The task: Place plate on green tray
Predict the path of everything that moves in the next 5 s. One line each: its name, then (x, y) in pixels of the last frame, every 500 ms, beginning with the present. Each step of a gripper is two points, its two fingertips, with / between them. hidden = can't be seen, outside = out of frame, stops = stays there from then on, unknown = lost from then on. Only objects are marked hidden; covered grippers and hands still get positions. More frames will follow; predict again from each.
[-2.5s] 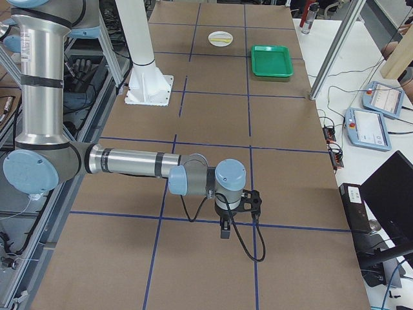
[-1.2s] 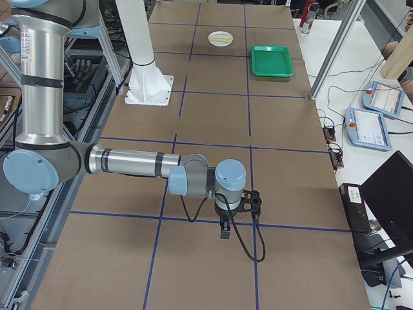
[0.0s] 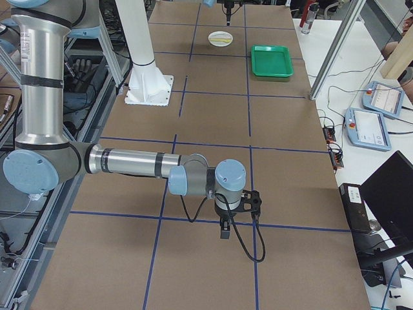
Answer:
white plate with yellow cutlery: (221, 39) (221, 39) (221, 39) (221, 39) (217, 38) (215, 32) (223, 32) (240, 40) (258, 48) (265, 52) (269, 56)
robot's left gripper: (225, 27)/(225, 32) (222, 32)/(221, 37) (221, 34)/(220, 38) (221, 36)/(221, 38) (219, 35)/(218, 36) (214, 30)/(214, 30) (219, 26)/(219, 26) (240, 33)/(240, 33) (253, 44)/(253, 44) (258, 48)/(259, 49) (260, 53)/(261, 53)

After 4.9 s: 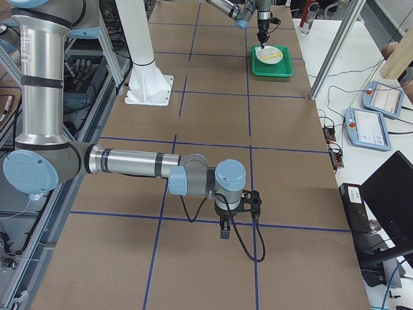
robot's left gripper: (260, 52)/(260, 52) (260, 54)/(261, 54) (261, 54)/(261, 54) (259, 52)/(263, 54) (258, 46)/(264, 48) (257, 31)/(262, 32) (255, 15)/(256, 19) (247, 7)/(244, 12) outside/(239, 4) outside/(229, 0) outside

